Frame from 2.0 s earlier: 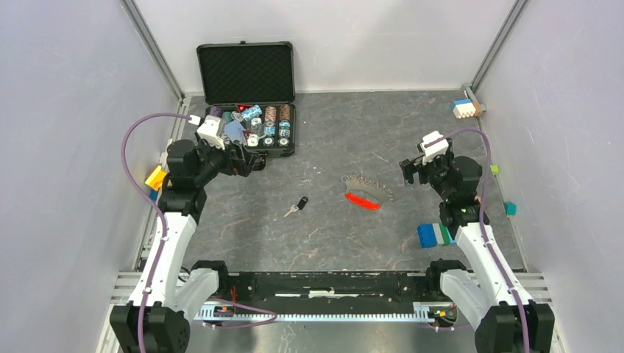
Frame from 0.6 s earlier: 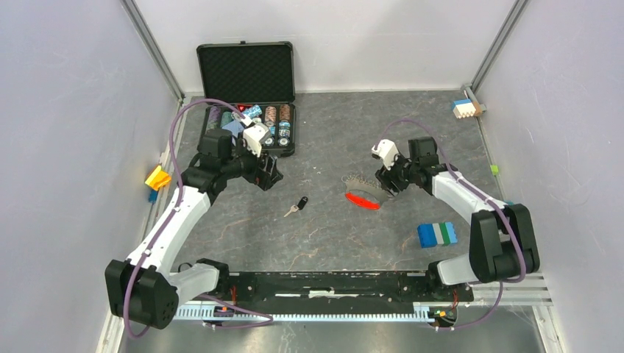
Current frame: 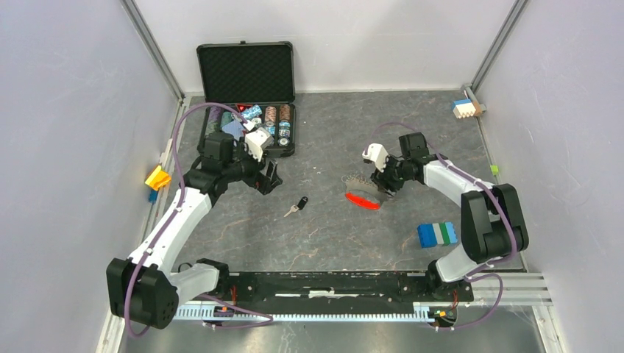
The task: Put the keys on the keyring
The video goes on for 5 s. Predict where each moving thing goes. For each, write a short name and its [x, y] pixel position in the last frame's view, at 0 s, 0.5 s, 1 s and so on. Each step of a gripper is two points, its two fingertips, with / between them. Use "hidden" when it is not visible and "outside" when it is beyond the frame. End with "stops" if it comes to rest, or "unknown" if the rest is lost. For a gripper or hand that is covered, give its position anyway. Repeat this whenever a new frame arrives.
robot's right gripper: [379, 190]/[384, 176] [357, 176]/[361, 167] [379, 179]/[385, 169] [386, 195]/[390, 182] [385, 189]/[387, 183] [381, 188]/[382, 182] [375, 181]/[377, 174] [375, 188]/[378, 182] [376, 188]/[378, 184] [375, 184]/[378, 177] [374, 183]/[377, 177]

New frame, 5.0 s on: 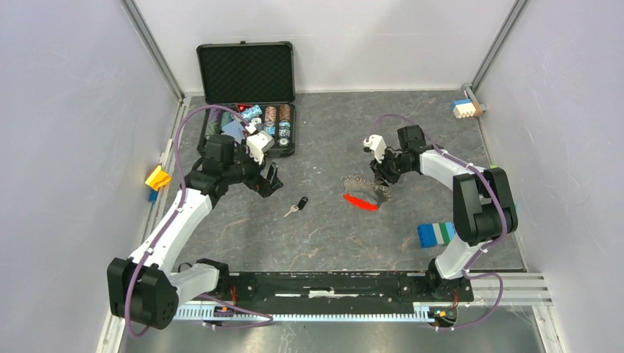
metal keyring with red handle: [367, 192] [365, 194] [374, 200] [361, 189] [337, 184] [337, 189] [337, 192] [340, 197] [350, 192] [340, 187] [339, 192]
robot's left gripper: [265, 168]/[282, 183] [265, 168]/[282, 184] [265, 169]/[282, 184] [283, 161]/[296, 178] [324, 163]/[328, 181] [329, 168]/[331, 186] [329, 177]/[329, 189] [334, 180]/[334, 181] [332, 175]/[332, 175] [320, 182]/[321, 195] [326, 168]/[329, 179]
robot's right gripper: [374, 183]/[377, 177] [373, 187]/[375, 183] [375, 181]/[375, 181] [360, 172]/[360, 172] [337, 166]/[337, 166] [337, 174]/[337, 174] [337, 180]/[337, 180] [337, 184]/[337, 184] [340, 179]/[340, 179] [341, 172]/[341, 172] [339, 183]/[339, 183]

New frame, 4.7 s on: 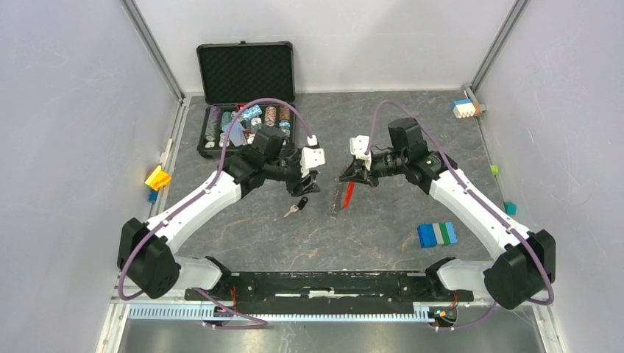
metal keyring with red handle: [341, 196] [338, 189] [336, 187] [340, 186] [337, 196] [332, 206] [331, 207] [331, 207] [332, 206] [334, 198] [341, 186]
robot's left gripper: [318, 175]/[320, 190] [328, 175]/[330, 185] [329, 189]/[327, 199] [336, 183]/[334, 192] [338, 179]/[337, 187] [328, 180]/[327, 191] [284, 180]/[290, 198] [283, 183]/[290, 200] [283, 183]/[291, 200] [291, 174]/[296, 192] [325, 155]/[326, 171]
robot's right gripper: [340, 178]/[340, 178] [339, 177]/[339, 177] [339, 174]/[339, 174] [339, 182]/[339, 182] [339, 182]/[339, 182] [342, 176]/[342, 176] [350, 201]/[352, 185] [356, 207]/[360, 194] [354, 203]/[355, 201] [350, 173]/[350, 173] [340, 156]/[340, 156]

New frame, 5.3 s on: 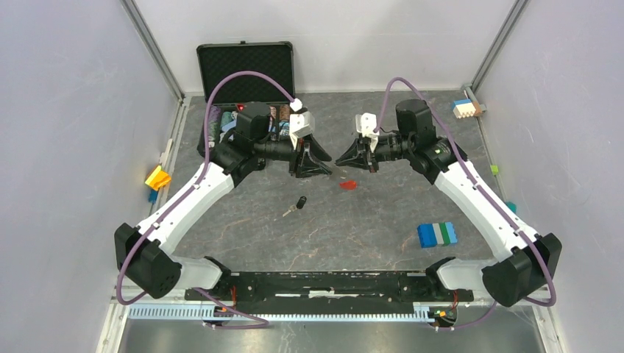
metal keyring with red handle: [345, 178] [332, 190] [331, 191] [335, 189] [331, 192] [330, 202] [328, 205] [325, 206] [322, 205] [325, 201] [327, 196]
robot's left gripper: [332, 160]/[333, 171] [334, 166]/[335, 173] [336, 167]/[336, 169] [336, 172]/[336, 172] [333, 176]/[333, 176] [330, 188]/[330, 188] [329, 191]/[329, 191] [327, 190]/[327, 190] [326, 191]/[326, 191] [325, 185]/[325, 189] [317, 169]/[316, 183]
robot's right gripper: [336, 162]/[336, 162] [335, 164]/[335, 164] [335, 165]/[335, 165] [335, 167]/[335, 167] [338, 177]/[339, 154] [341, 190]/[339, 177] [335, 194]/[334, 186] [329, 187]/[329, 182] [327, 188]/[326, 186] [326, 185]/[326, 185] [323, 176]/[323, 176]

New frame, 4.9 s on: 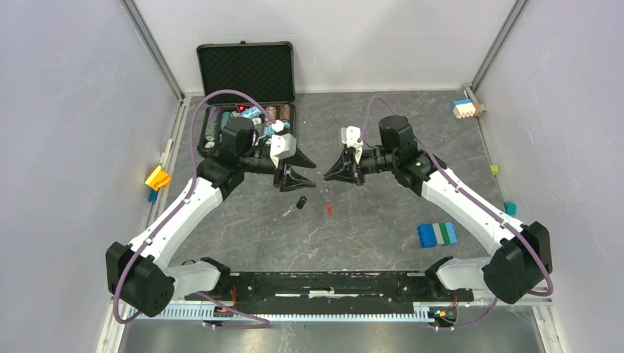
robot's left gripper: [316, 167]/[316, 184] [319, 170]/[319, 176] [317, 168]/[317, 178] [314, 163]/[314, 172] [322, 171]/[322, 173] [323, 171]/[323, 171] [322, 172]/[322, 172] [316, 173]/[316, 173] [317, 179]/[317, 179] stops
robot's right gripper: [324, 177]/[324, 177] [321, 168]/[321, 168] [321, 167]/[321, 167] [322, 168]/[322, 168] [321, 164]/[321, 164] [320, 163]/[320, 163] [321, 165]/[321, 165] [325, 173]/[325, 173] [324, 180]/[324, 177] stops

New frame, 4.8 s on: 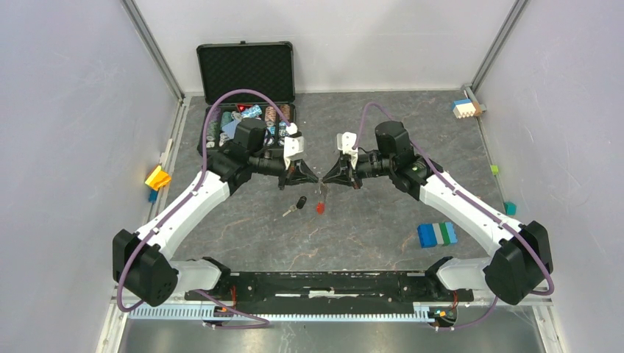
metal keyring with red handle: [321, 197] [322, 196] [321, 196] [320, 198] [321, 198] [320, 198] [317, 203] [307, 216] [282, 197] [260, 175] [260, 170]
robot's left gripper: [318, 180]/[318, 180] [316, 172]/[316, 183] [319, 174]/[318, 180] [320, 178]/[320, 181] [322, 181]/[321, 184] [321, 183]/[321, 183] [318, 186]/[318, 186] [304, 205]/[304, 205] [282, 173]/[282, 173] [253, 158]/[253, 158] [249, 155]/[249, 155]
robot's right gripper: [323, 180]/[323, 180] [323, 179]/[323, 179] [323, 179]/[323, 179] [323, 180]/[323, 180] [322, 180]/[322, 180] [322, 180]/[322, 180] [324, 189]/[324, 172] [332, 202]/[329, 182] [324, 187]/[325, 171] [307, 213]/[304, 199] [298, 210]/[295, 200]

